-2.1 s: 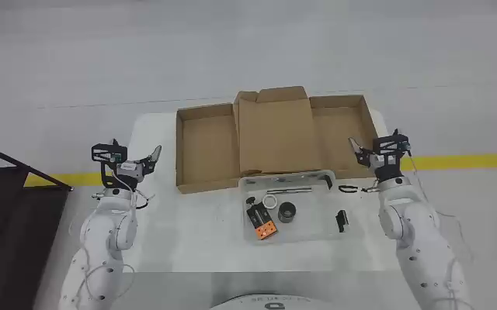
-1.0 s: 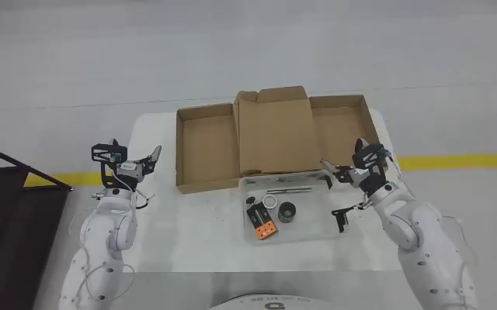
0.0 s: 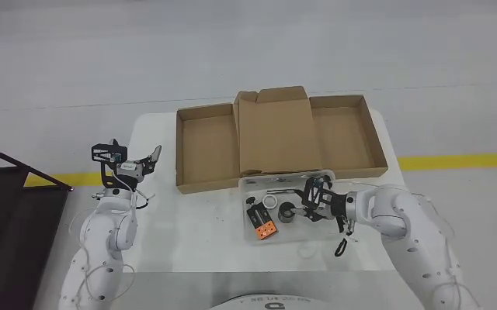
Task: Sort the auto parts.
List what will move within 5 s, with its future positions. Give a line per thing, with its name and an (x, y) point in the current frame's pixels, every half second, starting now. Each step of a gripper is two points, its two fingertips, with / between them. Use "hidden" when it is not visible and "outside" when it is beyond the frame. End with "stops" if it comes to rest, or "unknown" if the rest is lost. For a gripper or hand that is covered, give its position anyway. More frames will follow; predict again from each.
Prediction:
dark metal cylindrical sleeve: (287, 212) (287, 212) (287, 212) (287, 212) (288, 210) (300, 189) (321, 162) (343, 139) (353, 135) stops
robot's right gripper: (290, 213)/(295, 191) (286, 213)/(292, 191) (285, 210)/(291, 191) (285, 211)/(288, 197) (286, 204)/(287, 203) (297, 186)/(297, 185) (336, 141)/(337, 141) (355, 125)/(355, 125) (350, 128)/(369, 127) (343, 148)/(360, 129) (337, 172)/(349, 140)

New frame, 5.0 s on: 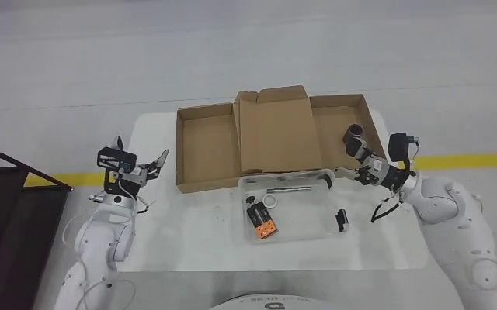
black and orange clamp: (261, 219) (261, 219) (261, 219) (261, 219) (261, 219) (262, 218) (263, 214) (266, 208) (266, 208) (266, 207) (267, 202)
white ring: (269, 201) (269, 201) (269, 201) (269, 201) hidden (273, 201) (275, 200) (278, 199) stops
robot's left gripper: (115, 137)/(169, 151) (141, 146)/(188, 170) (223, 186)/(243, 236) (251, 189)/(265, 238) (266, 192)/(275, 224) (268, 197)/(275, 235) (266, 203)/(272, 236) (270, 197)/(276, 220) (267, 198)/(274, 233) (267, 195)/(274, 226) (272, 199)/(276, 218)

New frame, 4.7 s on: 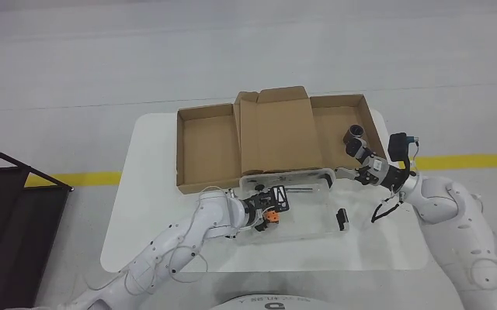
black and orange clamp: (266, 207) (268, 199) (268, 184) (231, 157) (218, 144) (226, 146) stops
robot's left gripper: (268, 197)/(274, 225) (275, 204)/(277, 211) (274, 193)/(276, 200) (224, 146)/(228, 152) (226, 145)/(229, 150) (216, 129)/(239, 163) (244, 146)/(267, 193) (265, 167)/(278, 215) (285, 180)/(293, 216) (280, 184)/(288, 215) (281, 185)/(289, 217)

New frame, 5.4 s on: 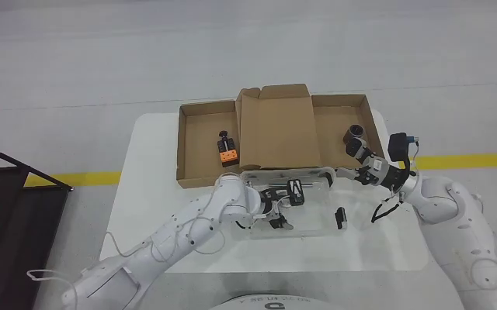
silver metal rod: (290, 185) (292, 187) (293, 188) (292, 188) (292, 188) (291, 188) (286, 188) (281, 188) (276, 189) stops
white ring: (286, 201) (289, 200) (292, 199) (293, 199) (293, 198) (294, 199) (295, 199) (296, 201) stops
robot's left gripper: (285, 194)/(291, 230) (277, 172)/(288, 209) (280, 181)/(288, 207) (280, 179)/(286, 199) (277, 179)/(283, 197) (281, 187)/(282, 192) (285, 190)/(285, 191) (277, 187)/(277, 188) (277, 189)/(280, 202) (284, 174)/(293, 198) (283, 175)/(292, 195)

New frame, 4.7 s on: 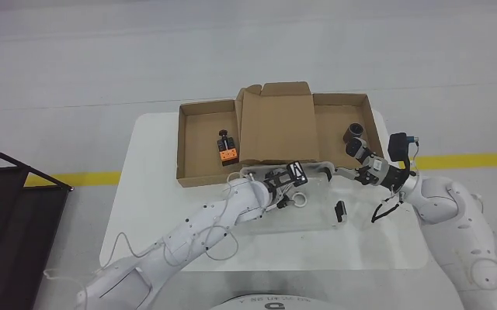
silver metal rod: (273, 190) (273, 191) (273, 192) (274, 194) (275, 198) (245, 175) (219, 156) (205, 146) (208, 147) stops
white ring: (299, 200) (300, 199) (300, 198) (302, 201) (306, 208) stops
robot's left gripper: (278, 167)/(294, 203) (282, 176)/(289, 193) (282, 182)/(288, 199) (286, 195)/(286, 196) (286, 194)/(287, 194) (273, 173)/(273, 173) (217, 149)/(217, 150) (206, 134)/(206, 135) (209, 135)/(210, 136) (193, 133)/(225, 142) (192, 133)/(226, 143)

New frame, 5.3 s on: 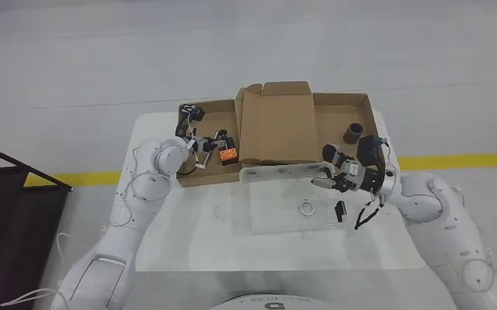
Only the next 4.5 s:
white ring: (306, 208) (306, 208) (306, 208) (306, 208) (306, 208) (305, 207) (304, 206) (301, 203) (297, 198) (315, 184)
robot's right gripper: (313, 183)/(324, 147) (298, 212)/(307, 170) (297, 212)/(305, 185) (302, 218)/(317, 179) (300, 212)/(312, 184) (303, 211)/(314, 186) (300, 205)/(307, 189) (299, 200)/(299, 198) (295, 192)/(295, 192) (314, 176)/(314, 175)

